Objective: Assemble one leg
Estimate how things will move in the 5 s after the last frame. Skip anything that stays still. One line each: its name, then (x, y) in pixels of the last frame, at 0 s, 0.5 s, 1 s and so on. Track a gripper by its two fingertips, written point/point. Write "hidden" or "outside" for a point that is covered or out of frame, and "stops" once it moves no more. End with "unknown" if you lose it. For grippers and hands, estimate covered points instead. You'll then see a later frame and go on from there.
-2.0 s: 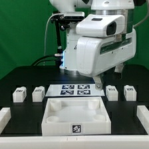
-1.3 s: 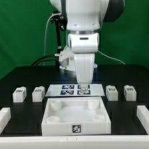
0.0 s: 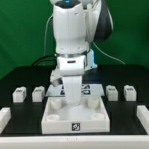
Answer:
white square tabletop: (75, 115) (74, 115) (83, 118) (105, 123) (113, 123) stops
gripper: (74, 105)/(74, 102) (74, 104)/(74, 103) (81, 106)/(81, 106) (99, 113)/(99, 112) (107, 113)/(107, 112) (107, 114)/(106, 110) (108, 118)/(106, 107) (111, 118)/(111, 106) (111, 112)/(112, 101) (111, 112)/(112, 101) (119, 94)/(123, 86)

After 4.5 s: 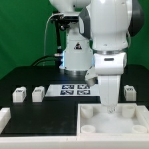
white table leg with tags: (130, 93) (130, 93) (130, 93) (130, 93) (130, 93) (130, 93) (130, 93) (130, 93) (130, 93) (133, 93) (134, 92)
gripper: (111, 112)/(112, 101) (119, 94)/(123, 86) (129, 92)/(140, 85) (128, 87)/(148, 83) (127, 90)/(148, 88) (123, 88)/(144, 87) (122, 88)/(143, 87) (125, 90)/(146, 90) (125, 94)/(145, 94) (129, 94)/(140, 94) (130, 94)/(139, 94)

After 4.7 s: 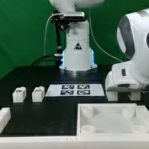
white table leg with tags: (134, 92) (134, 92) (129, 70) (130, 67) (133, 65) (129, 64) (121, 65) (124, 68) (142, 98) (140, 103) (142, 108)
gripper: (130, 94)/(139, 94) (130, 94)/(139, 94) (125, 70)/(135, 70) (128, 75)/(139, 74) (128, 58)/(140, 57) (128, 59)/(139, 57) (115, 57)/(128, 56) (118, 62)/(130, 61) (134, 89)/(147, 88) (132, 95)/(146, 93) (134, 103)/(147, 101)

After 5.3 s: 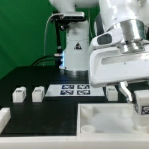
white table leg with tags: (143, 111) (145, 110) (143, 110) (141, 114) (140, 114) stops
gripper: (135, 103)/(148, 101) (138, 101)/outside (135, 101)/(148, 99) (133, 107)/(146, 105) (133, 107)/(146, 105) (125, 108)/outside (125, 108)/outside (121, 98)/outside (123, 100)/outside (126, 107)/outside (134, 106)/(148, 103)

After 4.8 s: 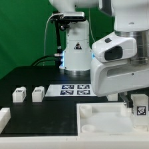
white table leg with tags: (140, 113) (140, 114) (141, 115) (142, 116) (142, 116) (142, 116) stops
gripper: (130, 107)/outside (134, 106)/(148, 104) (131, 108)/(145, 110) (133, 105)/(141, 111) (134, 104)/(138, 109) (132, 104)/outside (126, 109)/outside (128, 111)/outside (134, 109)/(148, 111) (138, 107)/(144, 112) (135, 106)/(148, 115)

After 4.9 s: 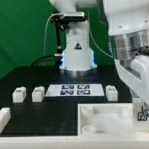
gripper: (138, 106)/(146, 114) (130, 109)/outside (125, 111)/outside (132, 111)/(147, 110) (133, 109)/(145, 113) (134, 107)/(138, 113) (131, 107)/outside (124, 110)/outside (117, 109)/(148, 105) (123, 109)/(144, 107) (127, 107)/(140, 110)

